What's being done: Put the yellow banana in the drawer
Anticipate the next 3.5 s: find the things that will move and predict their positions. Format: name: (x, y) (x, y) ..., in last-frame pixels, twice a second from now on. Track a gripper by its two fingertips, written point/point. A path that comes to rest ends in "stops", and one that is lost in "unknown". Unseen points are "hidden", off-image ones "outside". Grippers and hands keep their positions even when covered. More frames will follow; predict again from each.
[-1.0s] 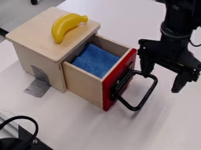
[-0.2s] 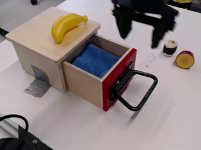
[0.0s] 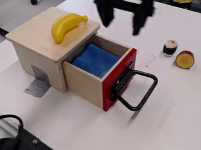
yellow banana: (66, 26) (66, 26) (66, 26) (81, 27) (95, 29) (106, 34) (104, 53) (101, 64)
black robot gripper: (106, 27)/(135, 35) (73, 13)/(97, 22) (52, 16)/(74, 24) (66, 22)/(86, 30) (80, 28)/(97, 36) (91, 37)/(106, 44) (90, 55)/(105, 62) (83, 54)/(106, 67)

